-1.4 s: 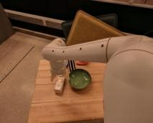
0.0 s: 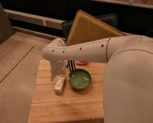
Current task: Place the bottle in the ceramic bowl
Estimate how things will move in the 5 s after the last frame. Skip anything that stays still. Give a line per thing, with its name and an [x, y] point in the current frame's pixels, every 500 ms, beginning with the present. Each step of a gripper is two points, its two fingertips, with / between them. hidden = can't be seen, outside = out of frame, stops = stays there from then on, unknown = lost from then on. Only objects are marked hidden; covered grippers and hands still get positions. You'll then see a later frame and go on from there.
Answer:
small white bottle: [60, 84] [60, 84] [60, 84] [60, 84] [60, 84] [60, 84] [60, 84] [59, 84] [55, 78] [56, 72] [63, 71]
robot's right gripper: [53, 82]/[68, 80] [53, 82]/[68, 80] [53, 82]/[67, 80] [44, 79]/[58, 75] [49, 82]/[63, 80] [51, 83]/[64, 82] [52, 85]/[64, 85] [56, 86]/[62, 86] [56, 80]/[57, 80] [54, 73]/[55, 73] [66, 73]/[67, 73]

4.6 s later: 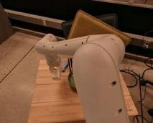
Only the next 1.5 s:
small white bottle: [56, 71] [65, 71] [73, 74] [76, 76]
robot's right gripper: [57, 73]/[58, 72] [68, 73]/[68, 73] [74, 75]/[75, 75] [77, 78]/[78, 78]

